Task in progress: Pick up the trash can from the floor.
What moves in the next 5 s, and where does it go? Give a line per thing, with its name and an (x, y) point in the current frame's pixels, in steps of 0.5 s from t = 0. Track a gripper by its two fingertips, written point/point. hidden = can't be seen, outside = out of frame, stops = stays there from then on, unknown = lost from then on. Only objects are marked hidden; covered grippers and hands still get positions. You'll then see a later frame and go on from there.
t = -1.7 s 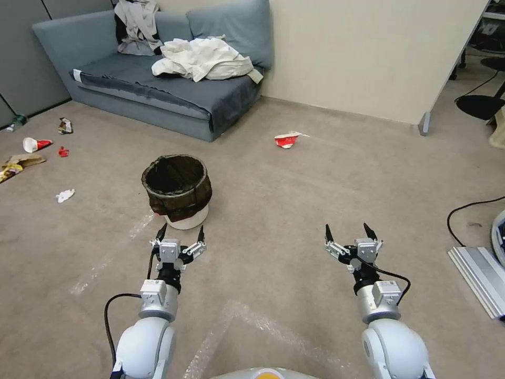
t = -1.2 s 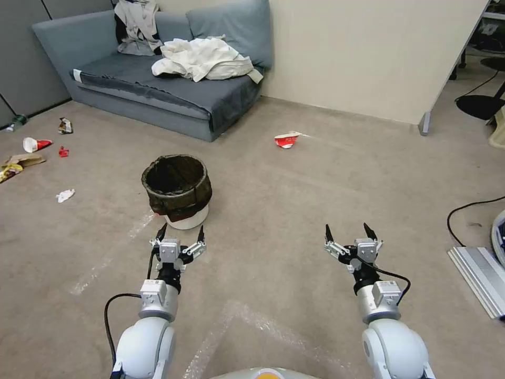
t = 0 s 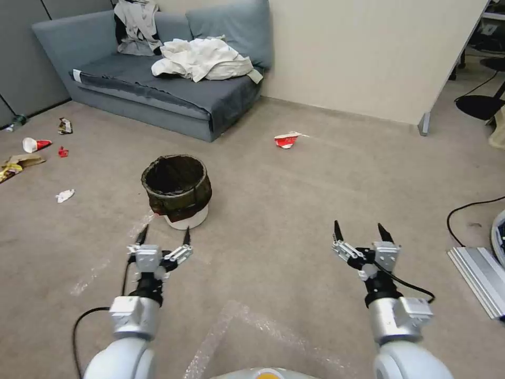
white trash can with black liner: (178, 192) (178, 192) (178, 192) (178, 192) (178, 192) (178, 192) (181, 191) (196, 188) (218, 184) (220, 186) (219, 189)
robot's left gripper: (155, 226)/(194, 227) (116, 221)/(167, 221) (117, 230)/(167, 229) stops
robot's right gripper: (375, 221)/(333, 220) (391, 221)/(345, 216) (386, 222)/(341, 218) stops

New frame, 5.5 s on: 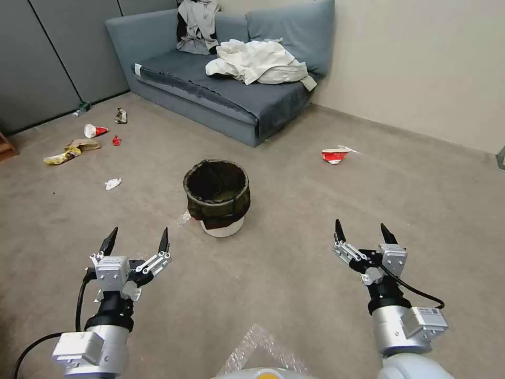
white trash can with black liner: (217, 197) (213, 214) (210, 232) (207, 254) (205, 264) (205, 266) (204, 267) (204, 267) (204, 267) (205, 267) (208, 254)
robot's left gripper: (118, 229)/(168, 228) (118, 229)/(168, 228) (118, 229)/(168, 228) (118, 229)/(168, 229) (118, 231)/(165, 229) (126, 229)/(167, 225) (137, 249)/(174, 244) (145, 263)/(180, 256) (155, 263)/(182, 258) (168, 262)/(175, 260) (174, 247)/(175, 247)
robot's right gripper: (383, 222)/(339, 217) (382, 222)/(338, 217) (382, 222)/(338, 217) (381, 222)/(337, 218) (381, 221)/(337, 216) (372, 225)/(330, 222) stops

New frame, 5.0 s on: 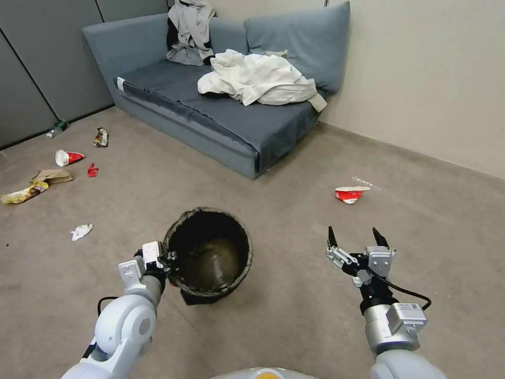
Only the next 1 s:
robot's left gripper: (174, 247)/(175, 247) (174, 228)/(174, 228) (176, 231)/(177, 231)

